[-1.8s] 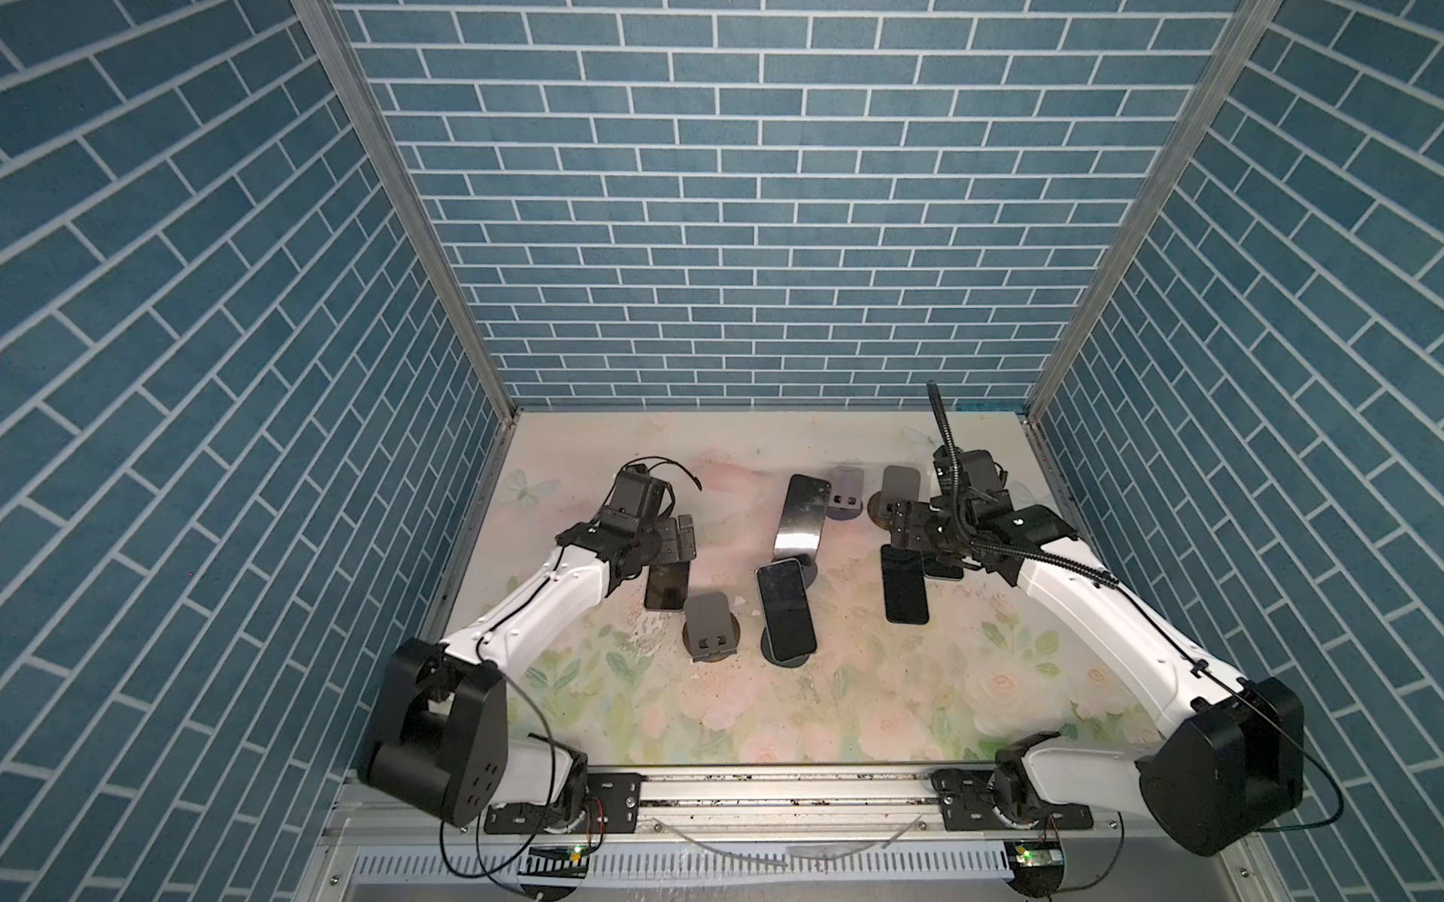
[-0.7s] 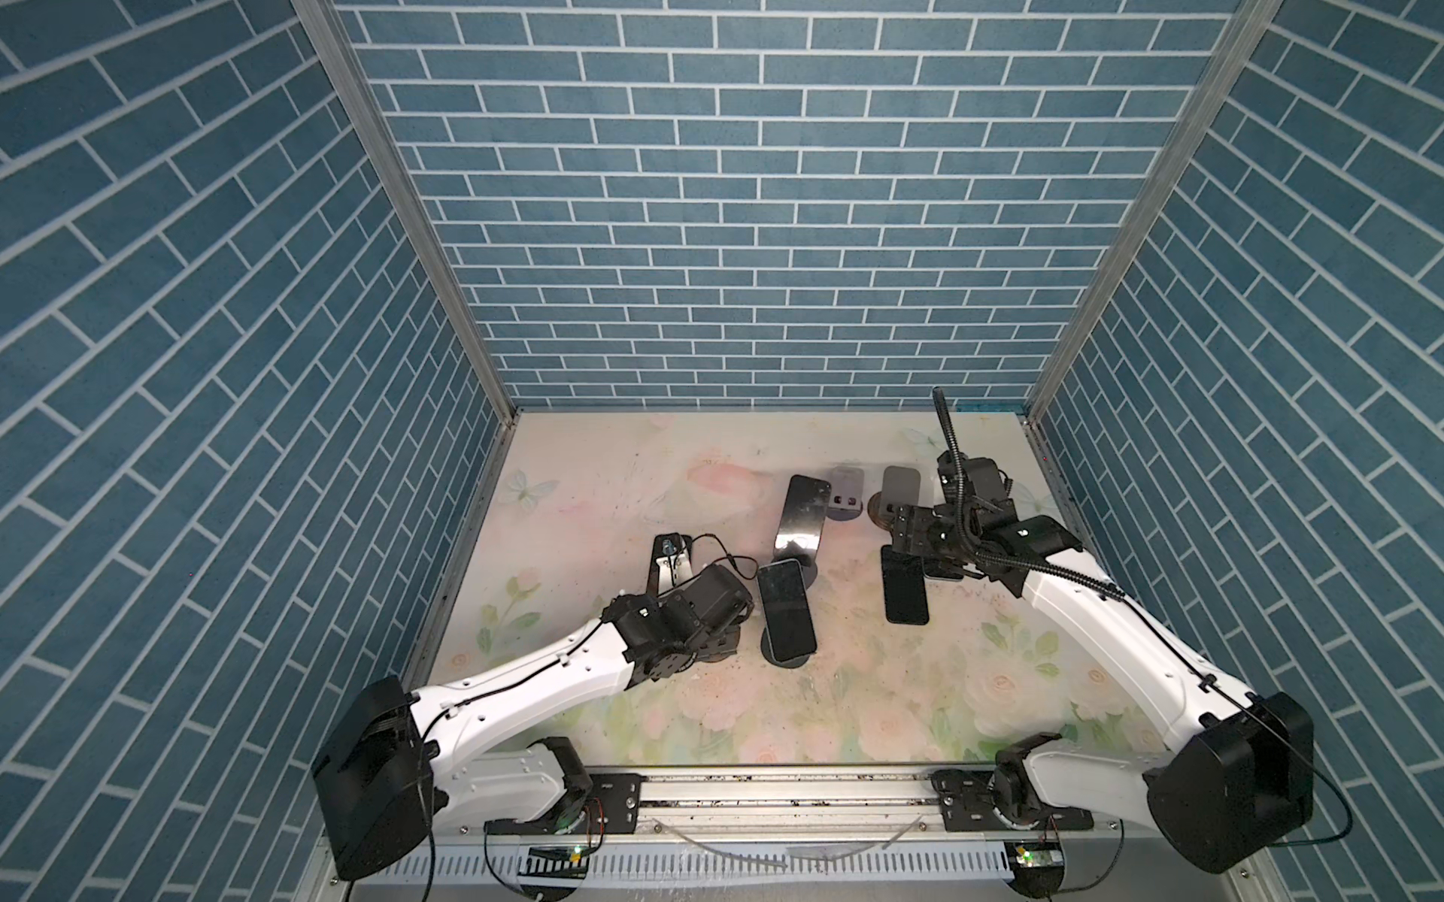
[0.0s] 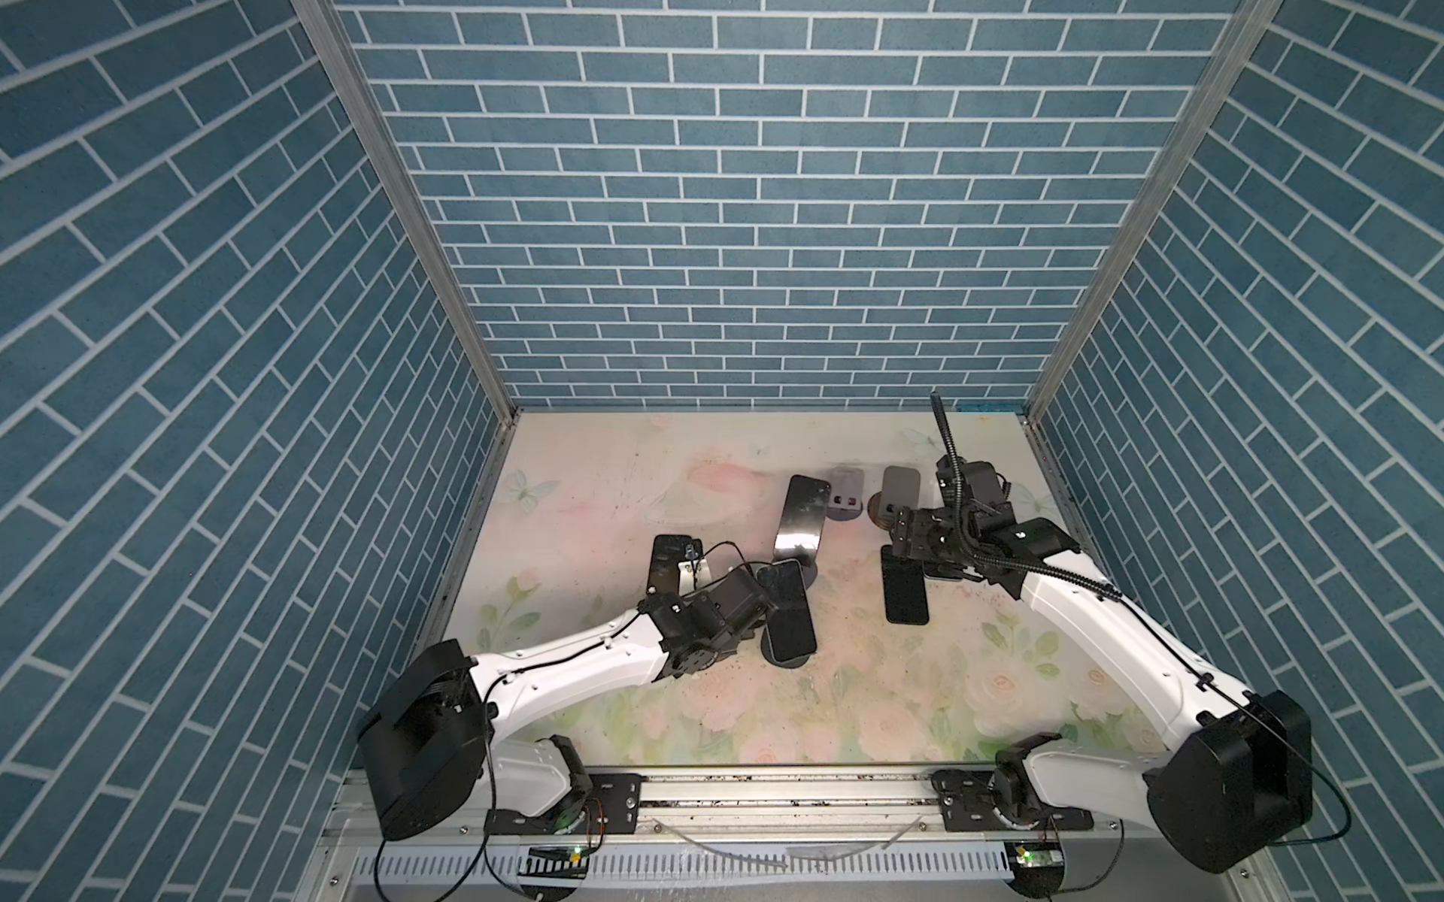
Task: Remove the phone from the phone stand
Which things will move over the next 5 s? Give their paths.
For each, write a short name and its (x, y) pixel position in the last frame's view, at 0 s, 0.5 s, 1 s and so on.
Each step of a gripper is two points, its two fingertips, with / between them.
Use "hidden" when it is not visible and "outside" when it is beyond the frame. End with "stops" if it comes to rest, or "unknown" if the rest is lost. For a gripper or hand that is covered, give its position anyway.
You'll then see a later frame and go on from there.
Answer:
robot's left gripper: (676, 614)/(735, 606) (690, 613)/(731, 607) (686, 605)/(729, 600) (625, 582)/(671, 573) (571, 575)/(614, 562) (575, 559)/(614, 545) (574, 567)/(621, 548) (569, 564)/(623, 541) (582, 560)/(637, 539) (616, 575)/(668, 560) (639, 581)/(690, 571)
robot's right gripper: (891, 530)/(938, 537) (892, 535)/(939, 541) (893, 538)/(940, 544) (893, 538)/(940, 544) (892, 540)/(939, 546) (892, 543)/(939, 549) (887, 536)/(934, 542) (886, 536)/(932, 542) (882, 538)/(929, 543) (870, 539)/(916, 543) (815, 558)/(863, 553)

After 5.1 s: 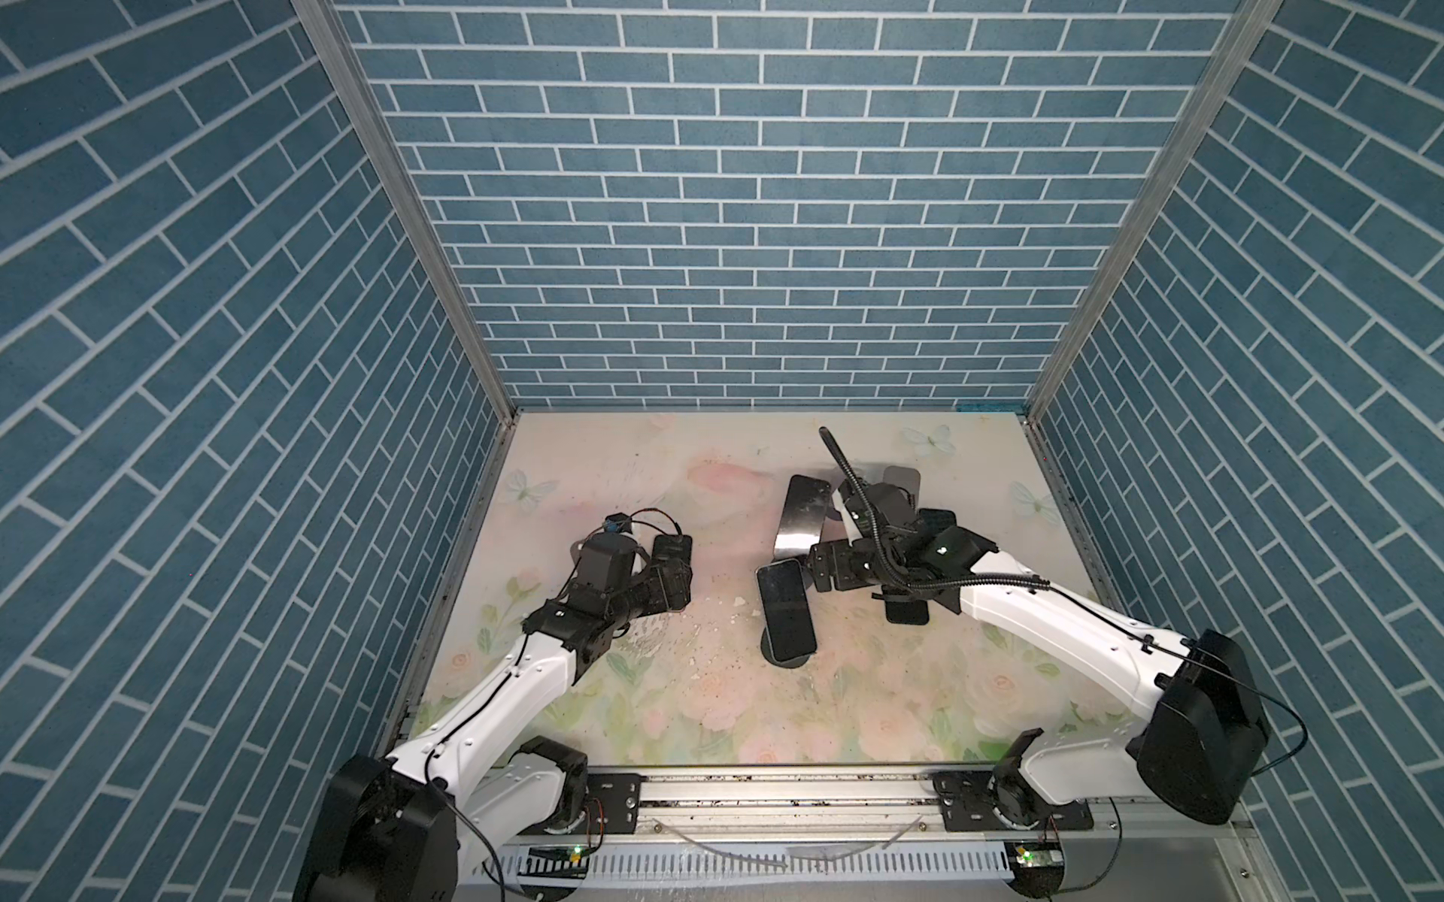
black smartphone: (785, 609) (785, 609) (785, 609) (787, 609) (799, 603) (843, 574) (864, 591) (860, 602) (857, 600) (855, 591) (853, 589)
robot's right gripper: (807, 564)/(856, 557) (768, 593)/(819, 574) (749, 590)/(801, 568) (751, 590)/(795, 573) (758, 585)/(798, 570) (810, 541)/(854, 532) (840, 561)/(882, 558) (836, 577)/(875, 576) (835, 573)/(873, 573) stops

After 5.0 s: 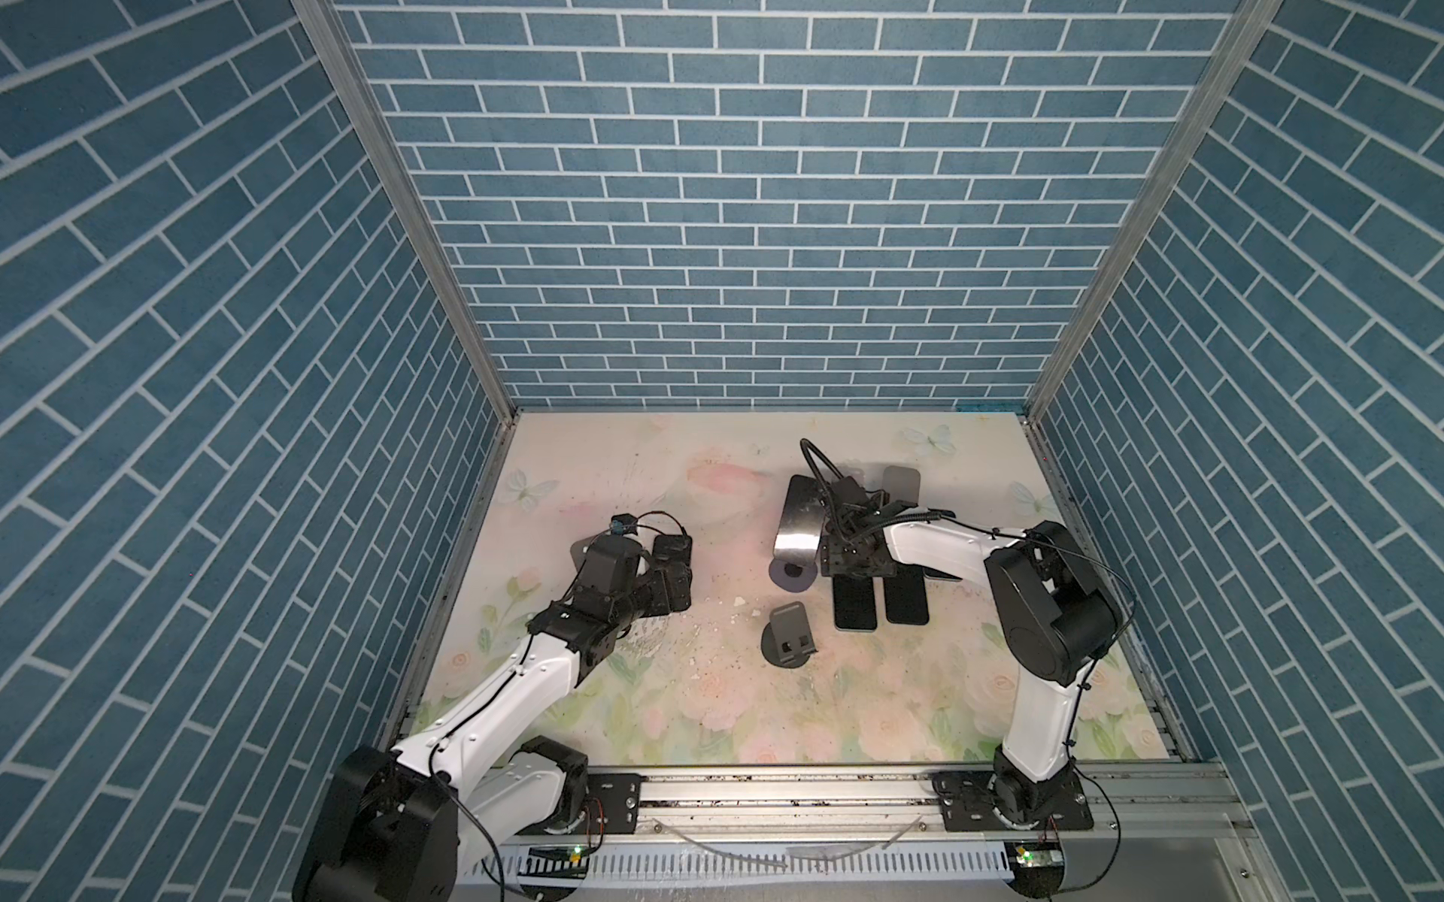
dark grey phone stand: (787, 636) (787, 636) (787, 636) (787, 636) hidden hidden hidden hidden hidden hidden (754, 585)
robot's left gripper: (638, 580)/(690, 574) (639, 577)/(691, 571) (663, 577)/(722, 576) (708, 589)/(772, 589) (740, 610)/(803, 607) (766, 617)/(827, 612) (771, 627)/(828, 621) (772, 633)/(813, 627) (771, 633)/(805, 627) (742, 625)/(778, 618) (706, 591)/(741, 585)
robot's right gripper: (831, 563)/(871, 564) (831, 562)/(872, 562) (833, 559)/(875, 561) (846, 559)/(890, 561) (867, 578)/(913, 580) (887, 593)/(938, 596) stops

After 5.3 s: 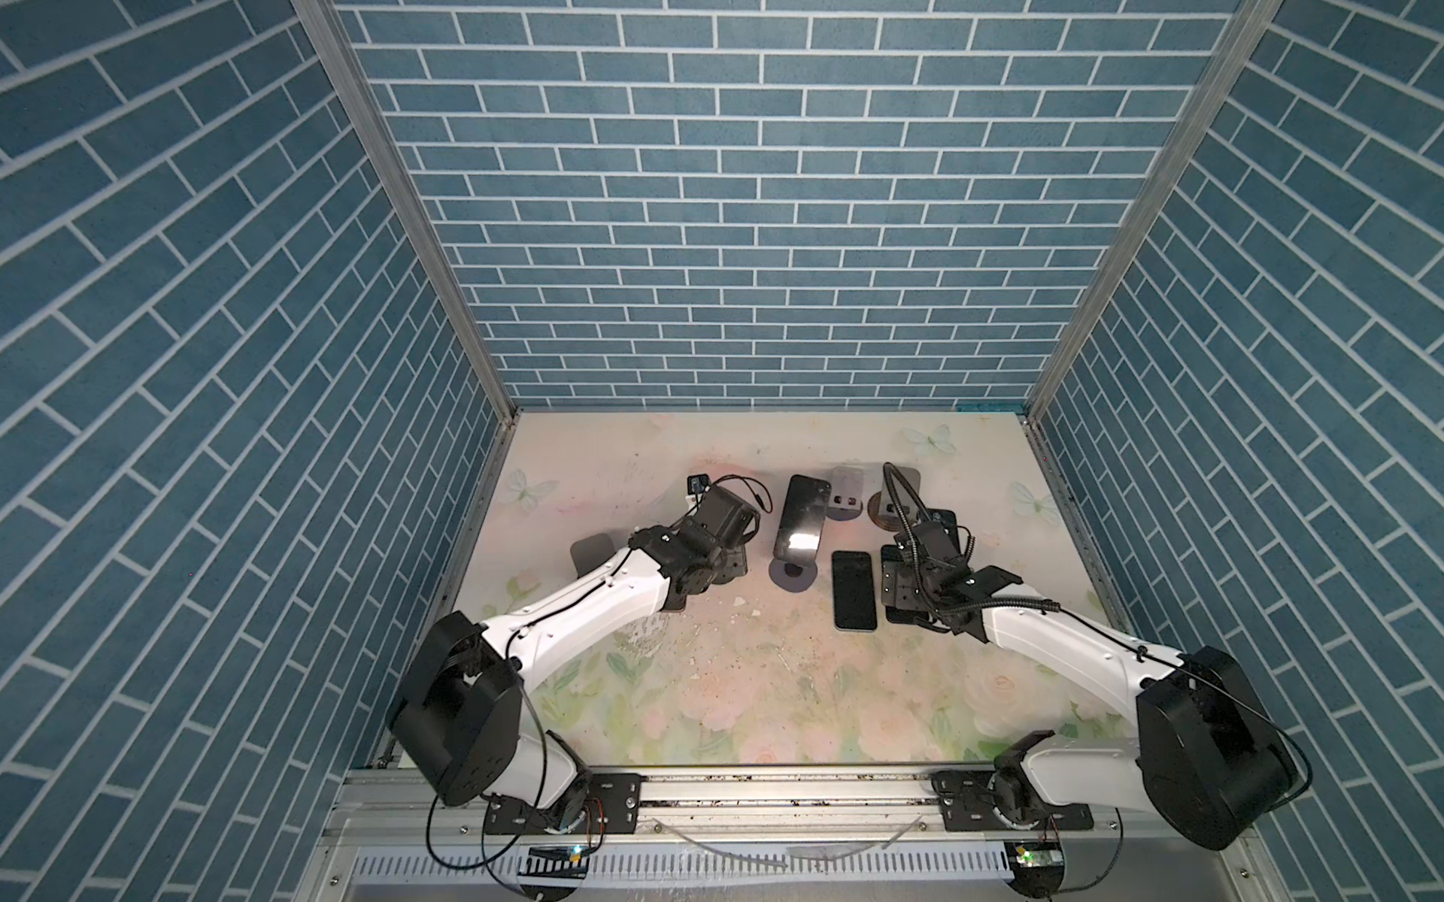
dark grey phone stand: (720, 555) (729, 534) stops
robot's left gripper: (702, 552)/(736, 548) (718, 519)/(749, 516) (717, 524)/(749, 521) (701, 526)/(752, 522) (683, 531)/(738, 524) (676, 567)/(730, 561) (688, 576)/(738, 572) (690, 574)/(740, 574) (680, 578)/(731, 580) (678, 582)/(729, 587) (678, 587)/(729, 592)
robot's right gripper: (891, 579)/(944, 584) (893, 575)/(947, 579) (890, 567)/(943, 570) (890, 567)/(943, 570) (887, 568)/(940, 570) (870, 548)/(922, 551) (845, 534)/(897, 537) (794, 511)/(848, 510) (782, 502)/(835, 504) (780, 502)/(832, 506) (777, 507)/(823, 508)

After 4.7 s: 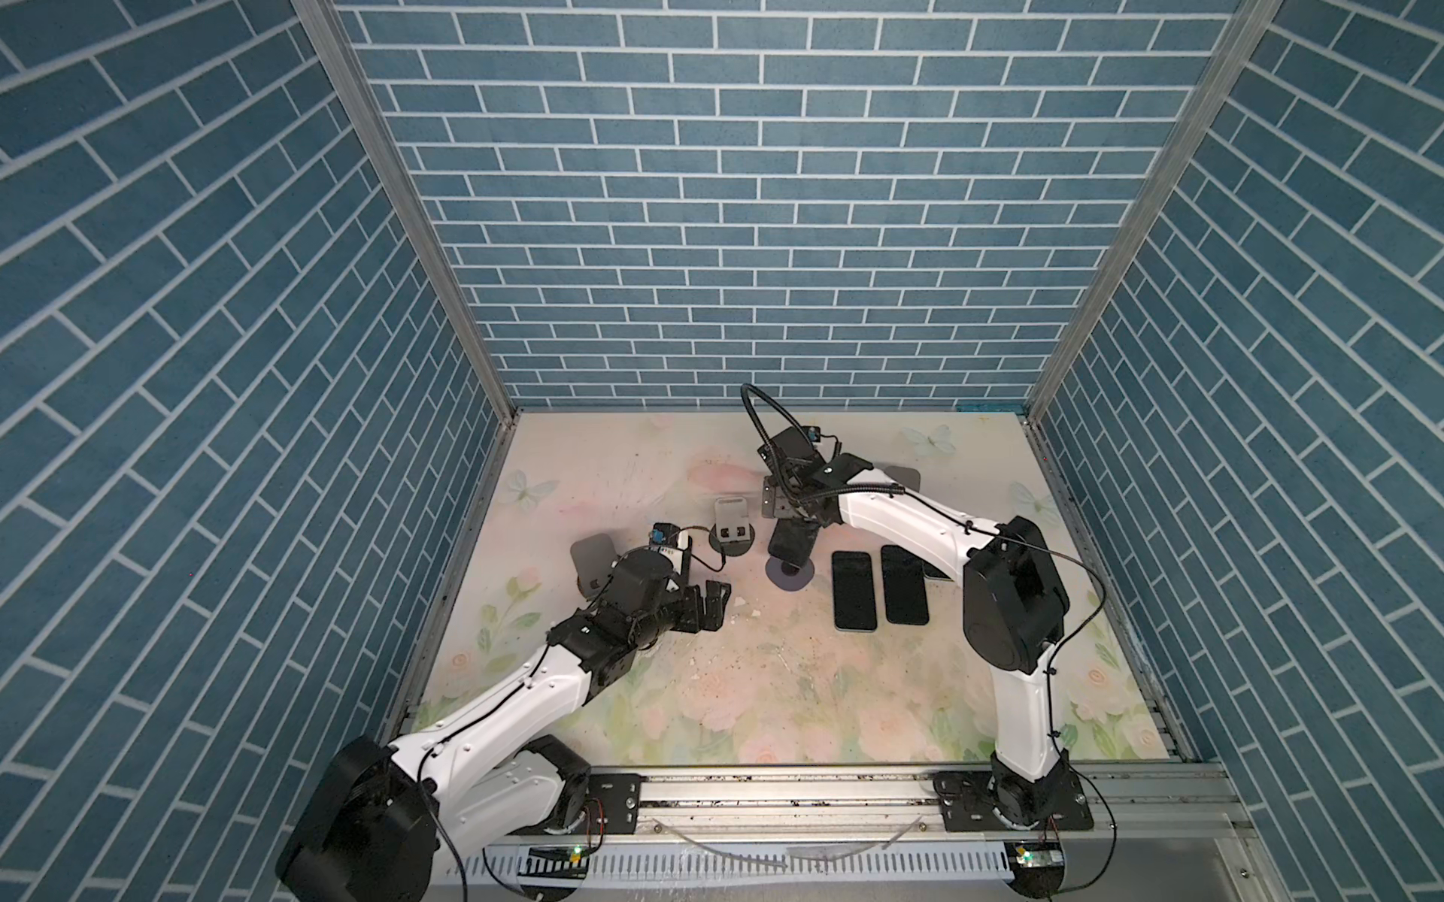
glossy black smartphone: (797, 523) (799, 519) (801, 519) (800, 517) (797, 512) (779, 520) (753, 549) (748, 593) (750, 615) stops
robot's left gripper: (678, 584)/(730, 589) (677, 587)/(729, 593) (678, 591)/(729, 596) (678, 590)/(730, 595) (677, 589)/(728, 592) (649, 577)/(704, 578) (616, 590)/(674, 586) (604, 600)/(663, 594) stops
robot's right gripper: (774, 499)/(825, 502) (777, 507)/(822, 507) (780, 508)/(818, 507) (775, 510)/(813, 508) (768, 496)/(806, 493) (749, 506)/(787, 499) (716, 537)/(753, 527) (714, 590)/(751, 578) (718, 612)/(754, 600) stops

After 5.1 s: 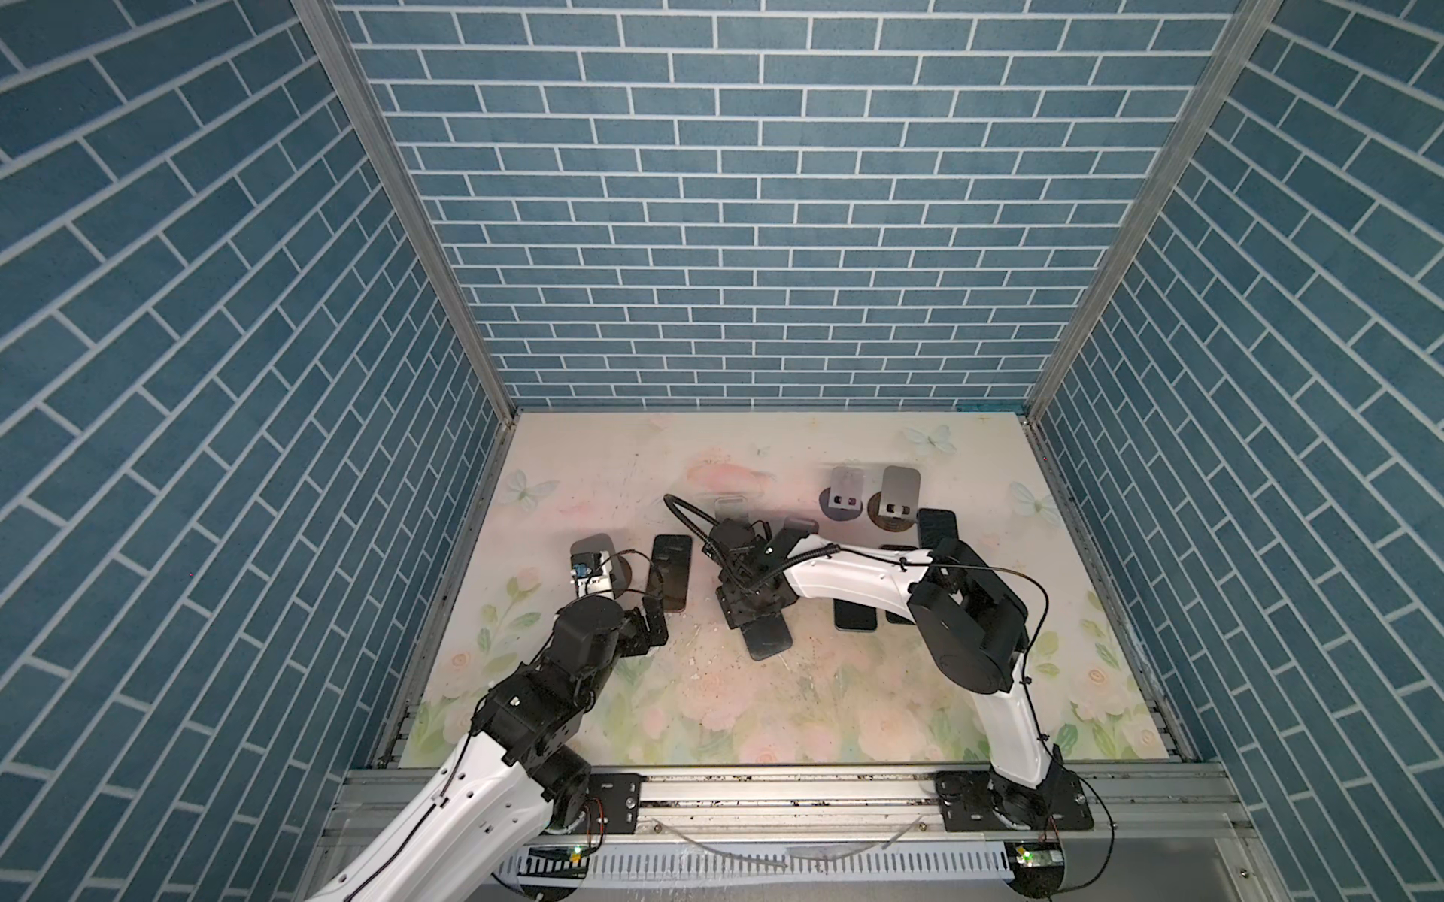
robot's left gripper: (602, 601)/(662, 594) (603, 600)/(662, 593) (600, 596)/(661, 588) (599, 591)/(660, 583) (597, 589)/(659, 582) (591, 586)/(654, 580) (570, 563)/(638, 557) (516, 562)/(588, 546) (505, 562)/(572, 546) (530, 549)/(592, 540) (543, 535)/(601, 526)
robot's right gripper: (730, 614)/(765, 600) (730, 614)/(765, 598) (731, 613)/(765, 595) (725, 611)/(762, 591) (722, 610)/(762, 590) (716, 594)/(763, 566) (760, 525)/(815, 501) (916, 501)/(980, 503) (964, 525)/(1023, 532) stops

